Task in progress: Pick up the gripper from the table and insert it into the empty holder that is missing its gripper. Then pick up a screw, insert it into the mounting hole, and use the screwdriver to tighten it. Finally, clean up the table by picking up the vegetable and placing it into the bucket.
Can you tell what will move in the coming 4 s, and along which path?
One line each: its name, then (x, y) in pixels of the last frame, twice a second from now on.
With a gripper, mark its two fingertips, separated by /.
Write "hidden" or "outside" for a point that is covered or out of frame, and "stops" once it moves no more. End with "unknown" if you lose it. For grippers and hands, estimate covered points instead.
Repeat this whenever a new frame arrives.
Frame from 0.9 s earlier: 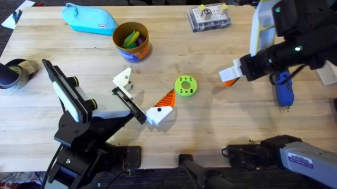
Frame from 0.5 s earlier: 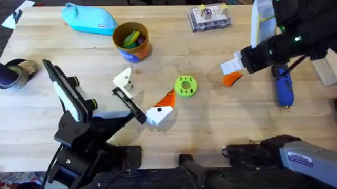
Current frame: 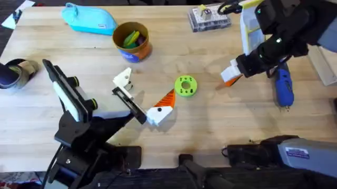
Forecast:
orange gripper finger piece: (232, 79) (231, 79) (228, 68) (182, 64) (155, 74) (143, 77) (139, 77) (135, 76) (132, 76)
robot's right gripper: (227, 79)/(246, 72) (233, 80)/(238, 78) (232, 69)/(232, 69) (188, 63)/(188, 63) (163, 75)/(163, 75) (151, 75)/(151, 75) (148, 73)/(148, 73) (138, 75)/(138, 75) (135, 72)/(135, 72)

